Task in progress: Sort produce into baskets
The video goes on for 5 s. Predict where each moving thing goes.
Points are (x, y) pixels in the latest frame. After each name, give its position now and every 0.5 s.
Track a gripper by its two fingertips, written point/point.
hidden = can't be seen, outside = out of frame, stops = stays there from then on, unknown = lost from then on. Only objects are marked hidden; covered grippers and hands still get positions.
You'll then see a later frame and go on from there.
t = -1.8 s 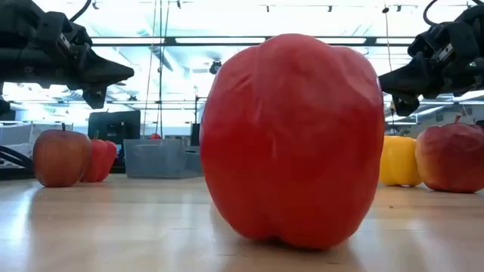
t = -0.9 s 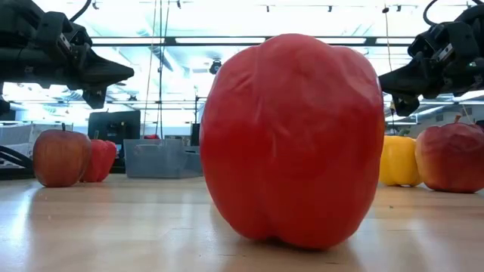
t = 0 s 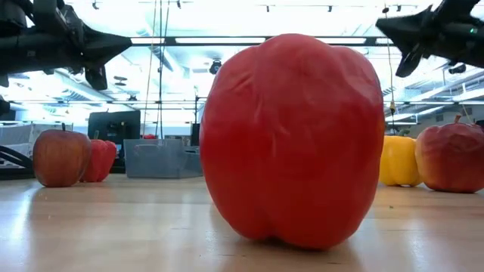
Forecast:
yellow bell pepper: (400, 161) (400, 161) (400, 161) (400, 161) hidden hidden (368, 163) hidden hidden hidden hidden
robot's left gripper: (130, 42)/(130, 42) (148, 74)/(148, 63) (157, 77)/(158, 67) (158, 77)/(160, 67) (156, 79)/(160, 71) (156, 79)/(160, 71) (157, 83)/(160, 74) (156, 94)/(158, 84) (157, 97)/(159, 87) (161, 100)/(164, 87) (162, 106)/(165, 94)
robot's right gripper: (376, 23)/(375, 25) (373, 70)/(374, 80) (393, 121)/(398, 130) (406, 136)/(407, 139) (400, 137)/(400, 138) (369, 126)/(366, 138) (355, 128)/(355, 138) (335, 114)/(346, 124) (343, 140)/(342, 139) (334, 156)/(335, 154) (335, 159)/(337, 159)

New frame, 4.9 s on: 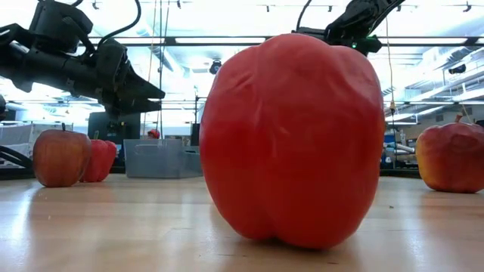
robot's left gripper: (162, 106)/(165, 94) (162, 105)/(165, 93) (163, 103)/(166, 90) (165, 94)/(167, 81) (165, 92)/(167, 83) (165, 94)/(166, 86) (164, 99)/(165, 92) (165, 97)/(165, 91) (161, 110)/(162, 103) stops
robot's right gripper: (330, 162)/(333, 161) (345, 151)/(346, 152) (334, 100)/(332, 107) (331, 104)/(352, 115) (339, 134)/(375, 141) (328, 162)/(367, 164) (322, 150)/(359, 152) (316, 162)/(349, 165) (302, 137)/(327, 144) (305, 116)/(326, 111) (314, 115)/(335, 109)

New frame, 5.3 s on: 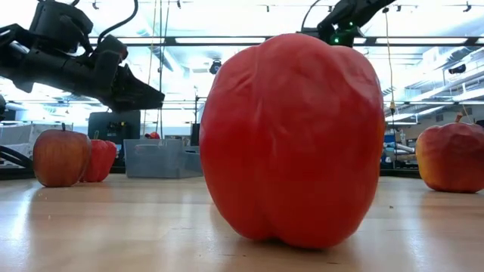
robot's left gripper: (163, 103)/(164, 96) (166, 97)/(167, 91) (167, 89)/(168, 83) (167, 90)/(168, 84) (166, 94)/(167, 90) (167, 92)/(167, 88) (168, 90)/(169, 87) (167, 97)/(167, 93) (164, 112)/(165, 109) (165, 130)/(167, 122) (166, 139)/(167, 132)
robot's right gripper: (314, 122)/(338, 121) (325, 125)/(346, 119) (317, 130)/(336, 129) (323, 133)/(347, 132) (341, 97)/(366, 106) (362, 81)/(398, 97) (350, 38)/(384, 79) outside/(389, 50) outside outside outside

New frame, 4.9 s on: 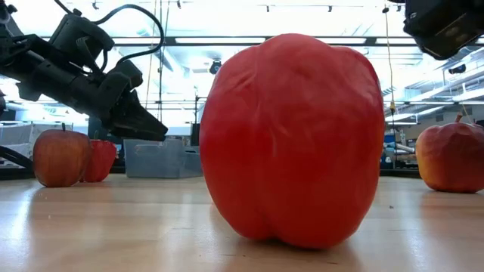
robot's left gripper: (166, 138)/(167, 131) (168, 136)/(169, 129) (172, 128)/(173, 120) (171, 128)/(172, 121) (170, 132)/(170, 125) (171, 131)/(170, 123) (170, 132)/(169, 124) (170, 132)/(170, 123) (170, 131)/(170, 122) (169, 133)/(167, 121) (175, 123)/(174, 112)
robot's right gripper: outside outside outside outside outside outside outside outside (385, 90)/(418, 97) (336, 110)/(361, 111) (332, 122)/(356, 123)

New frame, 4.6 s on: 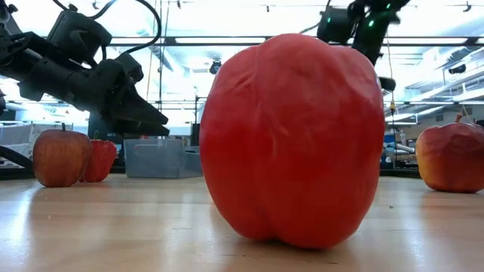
red bell pepper: (97, 160) (97, 160) (97, 160) (97, 160) (97, 160) (97, 160) (128, 135) (153, 115) hidden hidden hidden
robot's left gripper: (170, 132)/(168, 120) (177, 124)/(175, 113) (124, 116)/(125, 114) (99, 119)/(111, 117) (97, 133)/(103, 132) (97, 136)/(100, 136) (108, 138)/(108, 138) (176, 94)/(176, 94) (255, 106)/(255, 106) (259, 138)/(259, 138) (254, 135)/(260, 133)
robot's right gripper: (331, 116)/(356, 118) (329, 114)/(351, 117) (304, 97)/(325, 105) (283, 80)/(301, 96) (286, 86)/(304, 102) (286, 87)/(303, 102) (287, 88)/(303, 103) (299, 105)/(316, 115) (303, 108)/(320, 114) (307, 113)/(325, 116) (306, 108)/(326, 114)

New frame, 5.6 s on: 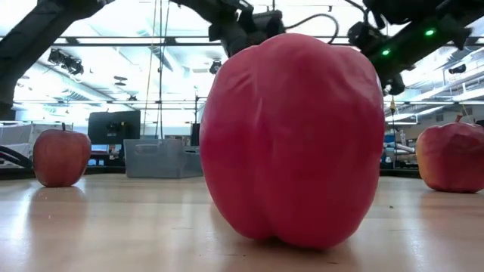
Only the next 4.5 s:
robot's left gripper: (273, 116)/(272, 108) (294, 107)/(291, 97) (299, 125)/(296, 119) (303, 128)/(301, 126) (293, 121)/(293, 121) (279, 91)/(279, 91) (255, 133)/(255, 133) (256, 140)/(257, 140) (262, 109)/(264, 108) (251, 73)/(250, 67)
robot's right gripper: (323, 96)/(344, 100) (352, 87)/(373, 92) (354, 76)/(374, 84) (354, 75)/(374, 82) (354, 75)/(374, 82) (355, 77)/(374, 83) (355, 83)/(374, 88) (355, 95)/(374, 99) (355, 103)/(375, 105) (355, 107)/(374, 110)

